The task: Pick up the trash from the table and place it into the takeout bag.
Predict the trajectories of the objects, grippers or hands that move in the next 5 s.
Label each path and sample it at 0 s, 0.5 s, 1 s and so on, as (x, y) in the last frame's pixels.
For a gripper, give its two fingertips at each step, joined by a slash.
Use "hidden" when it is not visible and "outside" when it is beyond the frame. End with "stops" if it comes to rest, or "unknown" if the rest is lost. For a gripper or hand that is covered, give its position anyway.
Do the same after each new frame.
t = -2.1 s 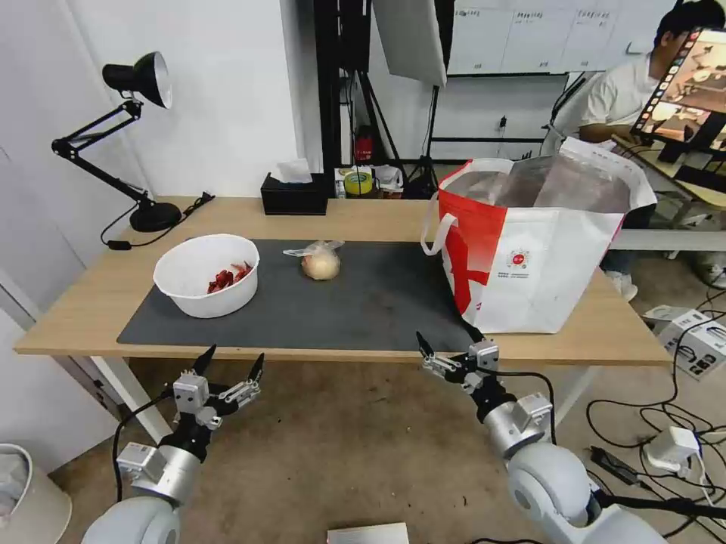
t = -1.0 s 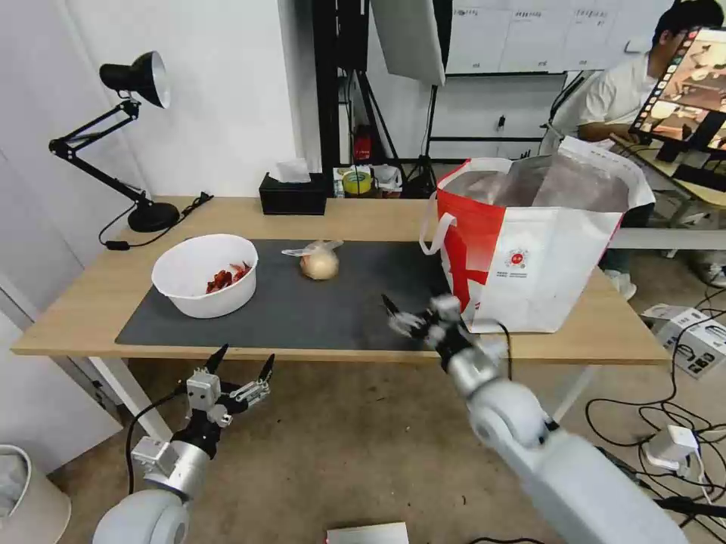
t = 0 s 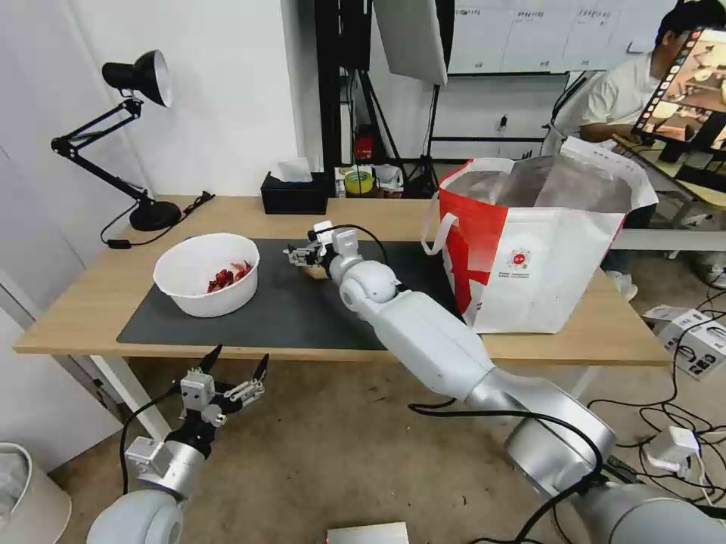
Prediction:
bun in clear plastic bag: (319, 261) (319, 261) (319, 260) (323, 256) (339, 240) (378, 186) (440, 150) (515, 147) (536, 151) hidden hidden
robot's left gripper: (219, 348)/(268, 357) (220, 347)/(269, 356) (221, 350)/(269, 358) (223, 350)/(271, 359) (224, 351)/(272, 360) (219, 357)/(268, 365) (222, 360)/(271, 368) (229, 359)/(278, 367) (234, 362)/(283, 370) stops
robot's right gripper: (327, 236)/(290, 248) (334, 247)/(298, 259) (340, 257)/(304, 268) (337, 262)/(314, 269) (347, 249)/(343, 250) (370, 200)/(367, 200) (456, 149)/(453, 149) (525, 154)/(522, 155) (549, 161)/(518, 163) (572, 168)/(514, 172) (554, 163)/(497, 168)

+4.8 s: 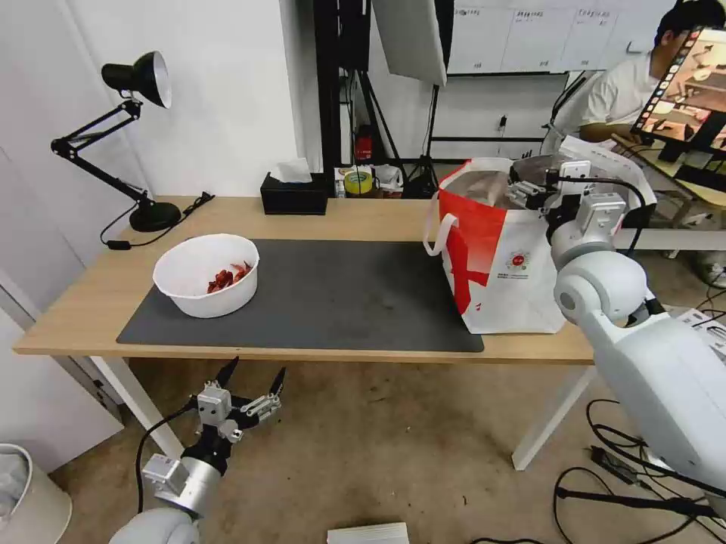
robot's left gripper: (236, 360)/(285, 370) (232, 359)/(281, 368) (219, 356)/(268, 364) (216, 358)/(266, 366) (216, 359)/(266, 366) (215, 359)/(265, 367) (121, 281)/(180, 281) (101, 255)/(153, 251) (120, 257)/(166, 251) (136, 274)/(179, 269) (145, 277)/(186, 272)
robot's right gripper: (572, 164)/(513, 169) (496, 179)/(444, 191) (444, 271)/(399, 293) (457, 334)/(412, 350) (469, 340)/(422, 354) stops

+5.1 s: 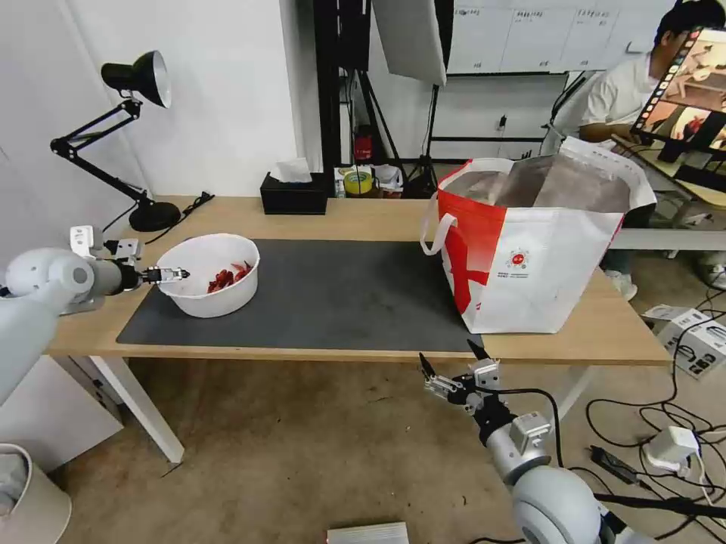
white bowl with red shells: (208, 275) (209, 274) (210, 277) (212, 269) (235, 233) (298, 180) (379, 141) (455, 126) (493, 154) (503, 177) (509, 184)
robot's left gripper: (148, 277)/(189, 273) (155, 276)/(187, 274) (171, 274)/(181, 274) (171, 262)/(171, 262) (201, 212)/(201, 212) (261, 154)/(261, 154) (339, 115)/(339, 115) (413, 102)/(413, 102) (444, 140)/(444, 140) (452, 152)/(452, 152) (450, 142)/(451, 142)

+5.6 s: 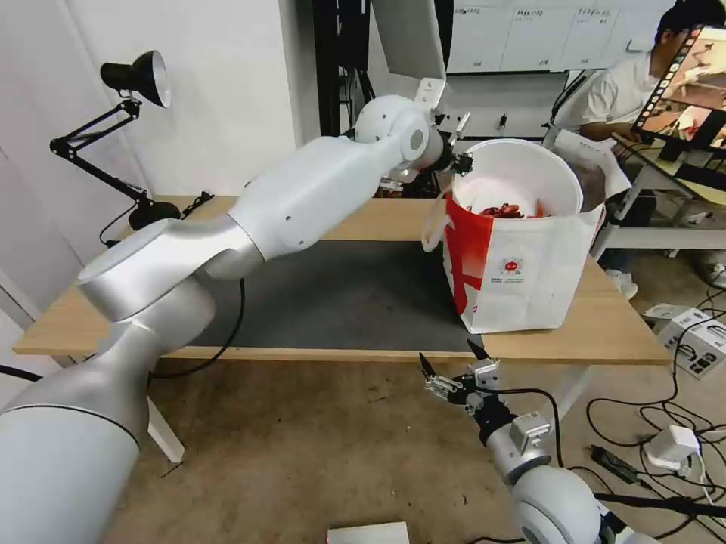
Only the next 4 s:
robot's left gripper: (470, 167)/(470, 167) (454, 160)/(482, 167) (411, 114)/(457, 128) (296, 168)/(341, 180) (228, 226)/(275, 236) (201, 280)/(250, 285) (177, 329)/(228, 326) (168, 352)/(220, 350) (169, 354)/(220, 352)

